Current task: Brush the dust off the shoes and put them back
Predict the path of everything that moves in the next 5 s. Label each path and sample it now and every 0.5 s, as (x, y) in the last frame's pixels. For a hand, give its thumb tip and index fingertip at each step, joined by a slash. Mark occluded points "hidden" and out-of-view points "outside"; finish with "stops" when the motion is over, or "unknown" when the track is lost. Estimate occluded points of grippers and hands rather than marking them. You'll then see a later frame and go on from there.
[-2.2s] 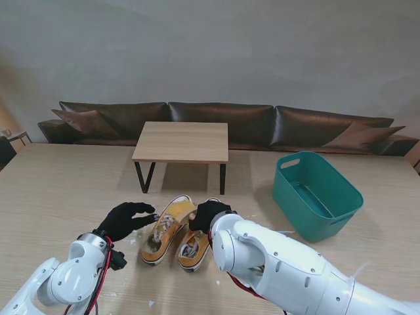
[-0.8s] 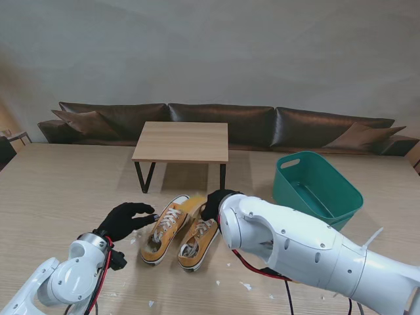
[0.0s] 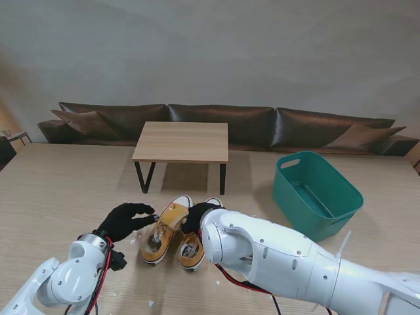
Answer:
wooden brush with yellow bristles: (183, 222) (193, 222) (206, 214) (219, 208) (232, 209) (246, 210) (254, 212) (257, 218) (259, 222) (260, 225) (259, 226)
right hand: (182, 229)/(188, 214) (195, 228)/(199, 214) (209, 220)/(213, 206) (221, 215)/(227, 201) (233, 216)/(239, 203) (245, 218)/(252, 205) (252, 221)/(260, 209) (255, 227)/(263, 214) (257, 231)/(265, 218) (258, 234)/(266, 223) (258, 236)/(266, 224)

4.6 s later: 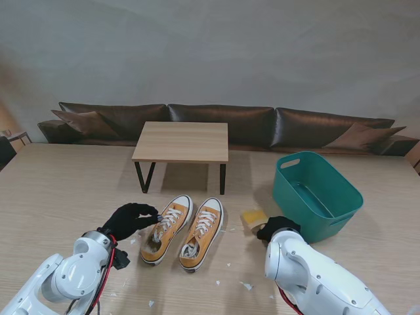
mustard canvas sneaker: (167, 230) (167, 230) (167, 230) (167, 230) (167, 230) (167, 230) (167, 230) (167, 230) (167, 230) (167, 231) (172, 222)
left hand: (161, 217)/(157, 213) (161, 218)/(157, 214) (162, 219)/(157, 214) (168, 219)/(164, 215) (174, 225)/(170, 220) (165, 241)/(164, 232) (154, 255)/(155, 243) (151, 261)/(155, 248) (152, 263)/(159, 246) (150, 262)/(160, 244) (155, 245)/(165, 222)
right hand: (258, 235)/(266, 223) (259, 236)/(266, 224) (260, 233)/(272, 220) (253, 218)/(264, 210) (250, 215)/(259, 210) (249, 217)/(258, 211) (249, 217)/(258, 212) (249, 217)/(258, 212) (248, 218)/(257, 213) (243, 221)/(252, 213) (224, 230)/(230, 205)

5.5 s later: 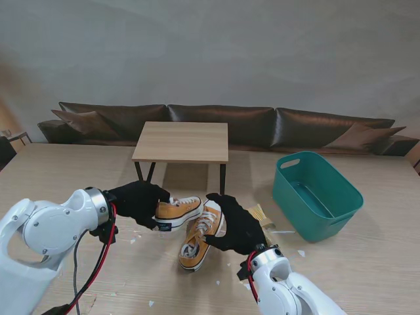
mustard canvas sneaker: (177, 213) (186, 204) (192, 202) (193, 202) (193, 202) (190, 199) (187, 196) (196, 180) stops
left hand: (159, 228)/(169, 199) (171, 216)/(182, 187) (182, 214)/(195, 185) (181, 213)/(193, 185) (179, 211)/(190, 183) (175, 204)/(186, 177) (167, 195)/(178, 161) (175, 215)/(179, 176) (182, 212)/(184, 176) (191, 209)/(189, 177) (199, 206)/(194, 177)
right hand: (204, 238)/(207, 196) (191, 235)/(200, 188) (179, 228)/(196, 182) (180, 224)/(194, 186) (180, 220)/(193, 188) (177, 215)/(192, 183) (173, 213)/(190, 179) (179, 192)/(202, 159) (180, 187)/(206, 157) (181, 183)/(210, 154) (182, 178)/(214, 151)

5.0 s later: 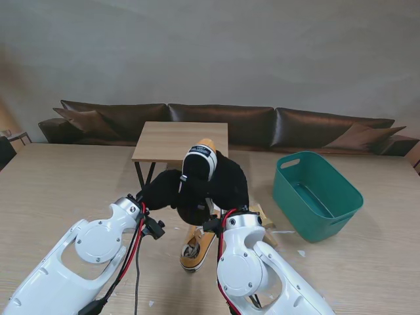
mustard canvas sneaker: (198, 182) (183, 192) (168, 208) (161, 226) (158, 230) (157, 231) (157, 233) (155, 232) (152, 232) stops
left hand: (199, 206)/(194, 177) (190, 208)/(179, 184) (177, 216)/(164, 198) (170, 231)/(155, 212) (167, 233)/(152, 215) (167, 232)/(152, 217) (166, 231)/(152, 219) (163, 232)/(148, 219) (158, 232)/(143, 220) stops
right hand: (182, 178)/(214, 151) (190, 174)/(213, 152) (201, 175)/(214, 157) (210, 184)/(221, 166) (213, 190)/(224, 173) (213, 192)/(224, 175) (214, 193)/(225, 177) (215, 193)/(225, 177) (215, 194)/(225, 178) stops

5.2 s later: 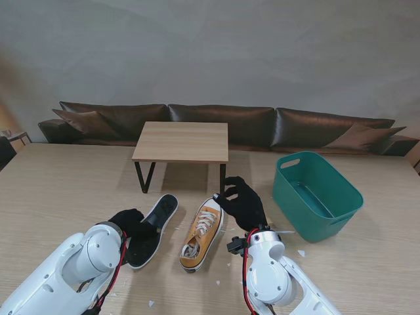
mustard canvas sneaker: (201, 235) (201, 235) (201, 235) (201, 235) (201, 235) (202, 235) (202, 235) (204, 237) (205, 238) (206, 235) (207, 222)
left hand: (159, 230)/(144, 216) (159, 227)/(143, 213) (163, 222)/(156, 205) (166, 225)/(166, 205) (165, 227)/(167, 206) (163, 227)/(163, 207) (163, 227)/(162, 208) (162, 226)/(161, 208) (162, 226)/(161, 207) (163, 226)/(164, 205) (172, 235)/(179, 202)
right hand: (215, 196)/(224, 181) (215, 196)/(224, 182) (211, 213)/(216, 196) (209, 241)/(206, 218) (202, 267)/(196, 243) (198, 276)/(193, 253) (194, 276)/(192, 253) (196, 276)/(194, 254) (194, 271)/(197, 249) (191, 257)/(202, 236) (190, 226)/(206, 209)

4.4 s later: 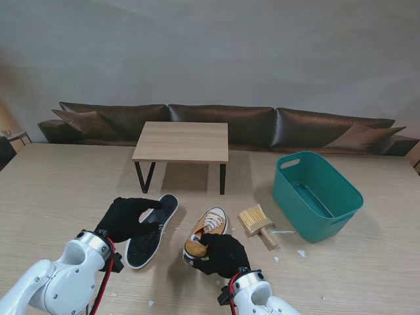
mustard canvas sneaker: (205, 237) (207, 224) (210, 214) (211, 208) (209, 204) (209, 201) (209, 199) (205, 200) (197, 203) stops
left hand: (162, 225)/(161, 205) (171, 234)/(177, 202) (184, 236)/(191, 195) (201, 230)/(201, 192) (212, 226)/(205, 194) (215, 221)/(205, 190) (214, 216)/(202, 186) (212, 209)/(196, 182) (203, 208)/(186, 180) stops
right hand: (191, 262)/(201, 240) (190, 230)/(205, 213) (194, 209)/(211, 193) (199, 202)/(216, 185) (200, 196)/(216, 181) (204, 186)/(216, 176) (210, 176)/(217, 167) (213, 173)/(215, 164) (207, 187)/(217, 167) (204, 198)/(215, 178) (200, 209)/(213, 189)

